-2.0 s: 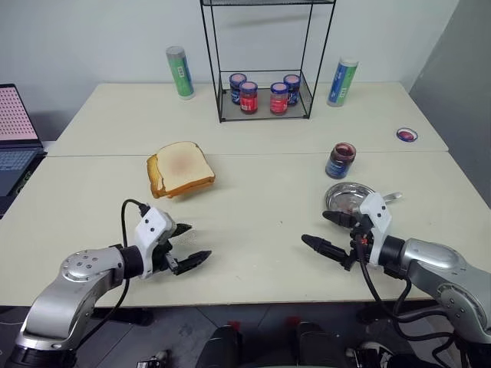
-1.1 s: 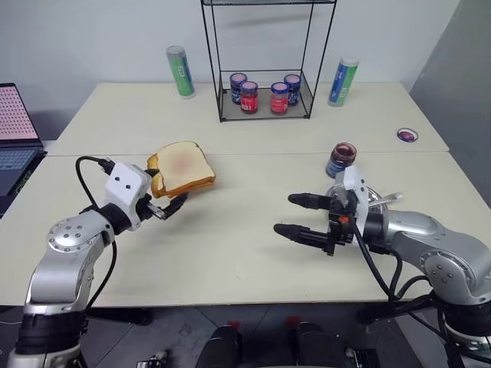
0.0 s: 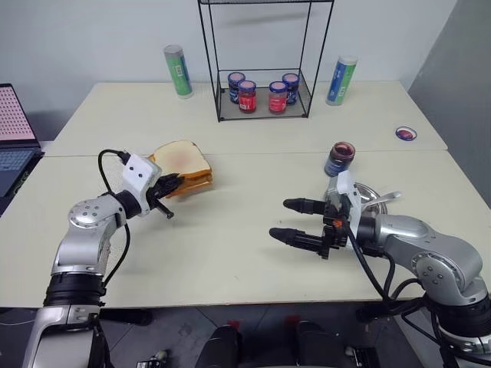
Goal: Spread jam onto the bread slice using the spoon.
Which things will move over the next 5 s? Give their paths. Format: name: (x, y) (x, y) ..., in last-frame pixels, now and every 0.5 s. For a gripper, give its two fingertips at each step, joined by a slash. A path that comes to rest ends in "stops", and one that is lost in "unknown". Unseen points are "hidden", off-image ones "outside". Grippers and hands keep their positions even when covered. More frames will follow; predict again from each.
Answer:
white bread slice: (182, 160) (193, 140) (255, 206) (252, 214) stops
metal spoon: (371, 202) (371, 202) (371, 202) (371, 202) (371, 202) (371, 202) (371, 202) (371, 202) (373, 193) (374, 139) (364, 129)
left gripper: (180, 175)/(185, 179) (186, 138)/(191, 141) (250, 221)/(251, 227) (244, 224)/(246, 245) (246, 198)/(257, 234) (275, 186)/(289, 220) (280, 186)/(292, 222) (279, 183)/(292, 219) (272, 177)/(286, 211) (268, 157)/(287, 187) (270, 151)/(289, 180)
right gripper: (283, 202)/(269, 232) (286, 199)/(271, 227) (301, 208)/(282, 234) (317, 209)/(296, 231) (363, 201)/(344, 209) (384, 193)/(387, 200) (383, 184)/(389, 200) (384, 190)/(386, 195) (385, 179)/(387, 183) (388, 119)/(389, 124) (375, 107)/(376, 113)

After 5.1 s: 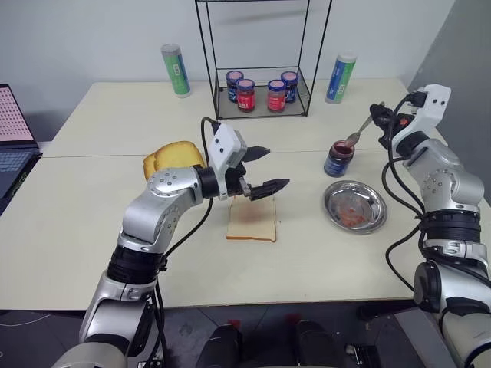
metal spoon: (361, 129) (356, 133) (355, 137) (355, 138) (356, 138) (357, 140) (354, 126) (347, 110) (298, 145) (257, 186) (249, 197)
left gripper: (271, 150)/(290, 180) (271, 149)/(290, 179) (270, 149)/(289, 179) (269, 149)/(289, 178) (269, 148)/(288, 178) (268, 148)/(288, 178) (265, 149)/(284, 180) (262, 151)/(280, 182) (229, 188)/(249, 217) (201, 218)/(224, 246) (201, 213)/(226, 240)
right gripper: (371, 107)/(373, 113) (364, 112)/(366, 118) (364, 118)/(366, 124) (365, 119)/(367, 125) (367, 120)/(368, 126) (375, 121)/(377, 127) (377, 108)/(377, 114) (375, 92)/(374, 98) (313, 122)/(313, 127) (259, 161)/(261, 165) (248, 175)/(249, 179)

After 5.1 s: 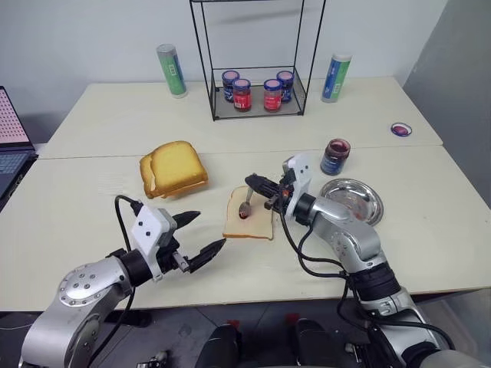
metal spoon: (248, 199) (257, 186) (256, 191) (263, 193) (258, 188) (256, 188) (256, 188) (259, 191) (271, 187) (317, 168) (353, 172)
left gripper: (201, 212)/(226, 239) (203, 211)/(227, 238) (202, 213)/(226, 240) (199, 215)/(224, 241) (199, 214)/(225, 241) (201, 214)/(226, 241) (203, 213)/(227, 241) (204, 213)/(228, 241) (205, 207)/(228, 236) (239, 190)/(254, 227) (269, 184)/(277, 223)
right gripper: (246, 178)/(247, 182) (258, 165)/(260, 169) (261, 169)/(263, 173) (271, 172)/(273, 177) (267, 165)/(269, 170) (265, 165)/(267, 170) (266, 166)/(267, 171) (269, 170)/(271, 175) (282, 168)/(284, 173) (336, 148)/(336, 153) (374, 155)/(374, 161)

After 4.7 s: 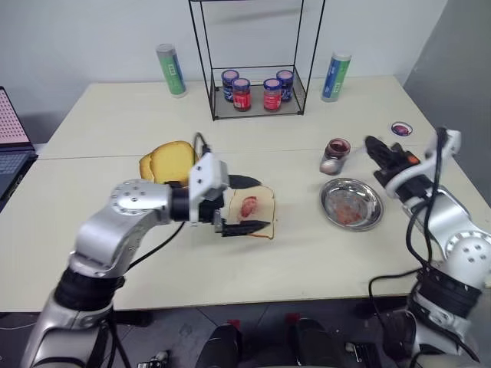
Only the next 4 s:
metal spoon: (344, 159) (359, 181) (370, 197) (375, 199) (368, 201) (364, 202) stops
left gripper: (261, 182)/(271, 223) (274, 185)/(281, 224) (280, 186)/(286, 223) (275, 184)/(282, 222) (269, 182)/(278, 219) (266, 184)/(276, 220) (266, 184)/(277, 220) (265, 183)/(276, 220) (235, 181)/(247, 215)
right gripper: (367, 138)/(367, 144) (379, 167)/(379, 172) (386, 183)/(387, 190) (385, 180)/(392, 197) (373, 176)/(381, 195) (364, 176)/(374, 193) (355, 186)/(361, 198) (366, 191)/(370, 199) (407, 177)/(377, 191)

